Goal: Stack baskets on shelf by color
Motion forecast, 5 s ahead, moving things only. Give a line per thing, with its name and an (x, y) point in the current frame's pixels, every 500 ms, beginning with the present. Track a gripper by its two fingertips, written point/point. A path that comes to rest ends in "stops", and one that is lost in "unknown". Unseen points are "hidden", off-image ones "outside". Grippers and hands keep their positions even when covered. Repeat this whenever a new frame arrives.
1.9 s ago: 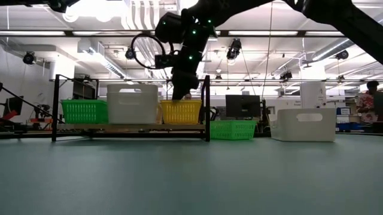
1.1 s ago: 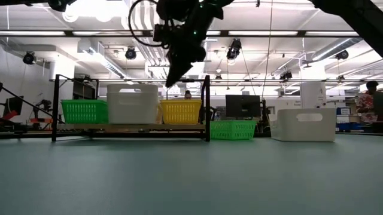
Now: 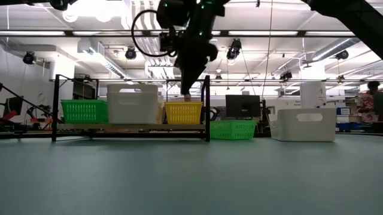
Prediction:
green slotted basket: (232, 130) (232, 130) (232, 130) (232, 130) (232, 130) (232, 130) (232, 130) (232, 130) (232, 130) (236, 128) (245, 123)
robot's left gripper: outside (115, 9)/(115, 8) (129, 70)/(129, 70) (129, 88)/(129, 88) (137, 84)/(137, 84) (156, 52)/(156, 52) (157, 47)/(157, 47) (151, 29)/(151, 29) (151, 30)/(151, 30) (152, 30)/(152, 30) (153, 24)/(153, 24)
robot's right gripper: (183, 94)/(183, 94) (211, 80)/(211, 80) (228, 71)/(228, 71) (229, 50)/(229, 50) (233, 53)/(233, 53) (231, 52)/(231, 52) (226, 65)/(226, 65) (243, 107)/(243, 107) (243, 120)/(242, 117) (238, 130)/(238, 128) (241, 117)/(240, 117)

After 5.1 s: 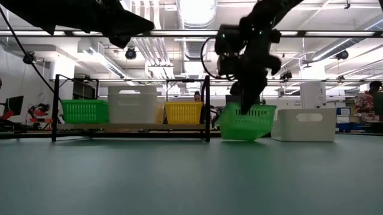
green slotted basket: (247, 122) (204, 102) (197, 130) (197, 130) (198, 130) (198, 130) (200, 112) (135, 54) (112, 51) (104, 64) (97, 75)
robot's left gripper: (153, 24)/(153, 24) (153, 22)/(153, 22) (147, 10)/(147, 10) (190, 39)/(190, 39) (217, 89)/(218, 88) (226, 120)/(237, 117) (222, 117)/(222, 117) (125, 44)/(125, 44) (92, 51)/(92, 51) (95, 65)/(95, 65) (93, 76)/(93, 76)
robot's right gripper: (243, 115)/(243, 115) (197, 81)/(197, 81) (202, 74)/(199, 79) (229, 55)/(223, 58) (250, 38)/(244, 42) (257, 38)/(249, 44) (259, 41)/(251, 46) (258, 43)/(252, 46) (251, 33)/(245, 36) stops

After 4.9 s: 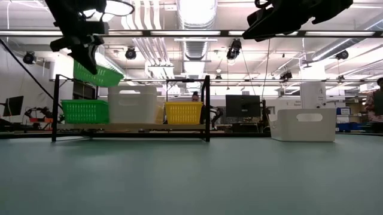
green slotted basket: (98, 73) (95, 81) (92, 88) (90, 88) (86, 93) (86, 93) (86, 93) (86, 94) (85, 94) (85, 101) (85, 109)
robot's left gripper: (96, 72)/(96, 72) (93, 84)/(93, 84) (93, 85)/(93, 85) (93, 84)/(92, 85) (94, 82)/(90, 83) (96, 77)/(93, 78) (94, 77)/(91, 79) (94, 84)/(92, 85) (93, 90)/(92, 90) (93, 93)/(93, 93) (97, 94)/(95, 94)

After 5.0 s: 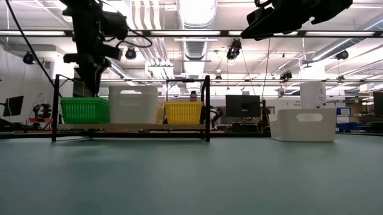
yellow slotted basket: hidden hidden hidden hidden hidden hidden hidden (186, 22) (186, 55) (183, 86) (185, 96)
robot's left gripper: (97, 94)/(95, 94) (129, 49)/(129, 48) outside outside outside outside outside outside outside outside outside
robot's right gripper: (250, 31)/(243, 34) (247, 26)/(240, 29) outside outside outside outside (364, 33)/(364, 33) (189, 17)/(189, 17) (191, 60)/(191, 60) (188, 92)/(188, 92) (191, 98)/(191, 98)

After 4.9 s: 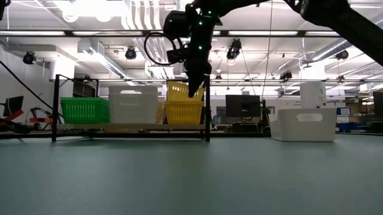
yellow slotted basket: (185, 94) (184, 101) (184, 108) stops
white plastic bin: (303, 125) (303, 125) (303, 125) (303, 125) (303, 125) (287, 118) (254, 101) (201, 71) (197, 103) (197, 126) (185, 108)
robot's left gripper: outside outside outside outside outside outside outside outside outside (149, 4)/outside (140, 63)/(119, 65)
robot's right gripper: (191, 98)/(191, 98) (191, 90)/(191, 89) (211, 49)/(210, 53) (266, 65)/(267, 72) (294, 117)/(293, 115) (272, 112)/(272, 112) (269, 70)/(269, 71) (277, 56)/(276, 56) (265, 72)/(262, 71) (272, 82)/(261, 78) (301, 45)/(295, 48)

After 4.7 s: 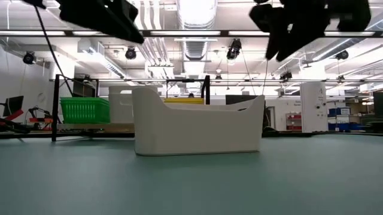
white plastic bin: (197, 126) (177, 96) (157, 67) (144, 28) (133, 48) (136, 64) (137, 71) (136, 77) (135, 80) (132, 80) (131, 86)
robot's left gripper: (143, 35)/(132, 30) (149, 91)/(128, 95) (139, 86)/(138, 86) outside (144, 34)/(144, 34) (143, 50)/(143, 50) (146, 62)/(146, 62) (145, 68)/(145, 68) (143, 70)/(143, 70) stops
robot's right gripper: (277, 61)/(269, 60) (312, 52)/(305, 55) (319, 41)/(311, 44) (294, 33)/(287, 35) (289, 33)/(283, 35) (293, 44)/(287, 46) stops

